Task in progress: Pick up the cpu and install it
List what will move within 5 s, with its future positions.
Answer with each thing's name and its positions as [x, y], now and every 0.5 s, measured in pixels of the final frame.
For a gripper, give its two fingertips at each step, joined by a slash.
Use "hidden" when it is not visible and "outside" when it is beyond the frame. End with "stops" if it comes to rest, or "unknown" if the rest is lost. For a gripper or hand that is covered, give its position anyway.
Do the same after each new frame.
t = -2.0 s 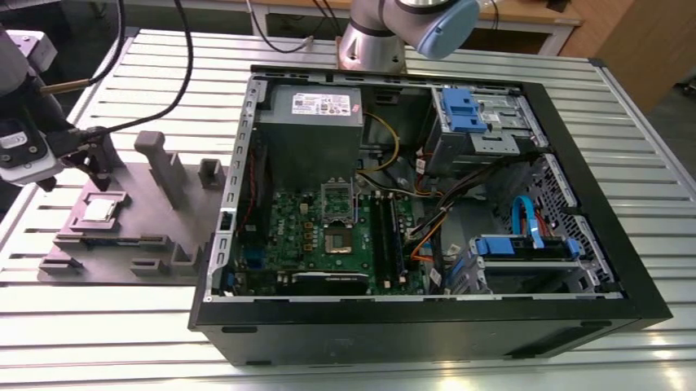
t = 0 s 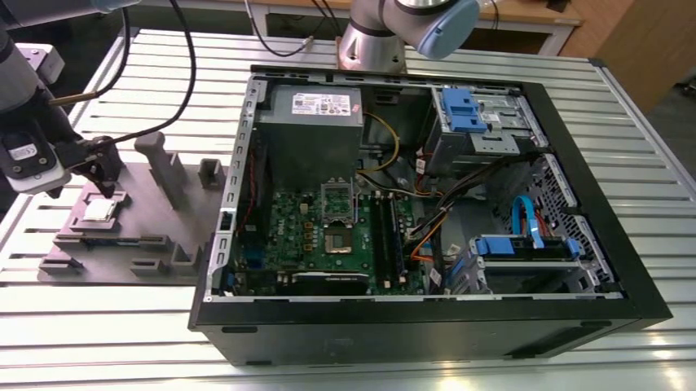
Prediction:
gripper: [113, 201]/[65, 203] [114, 202]/[66, 204] [117, 206]/[70, 207] [120, 209]/[74, 211] [122, 212]/[77, 213] [123, 213]/[78, 214] [124, 214]/[79, 215] stops

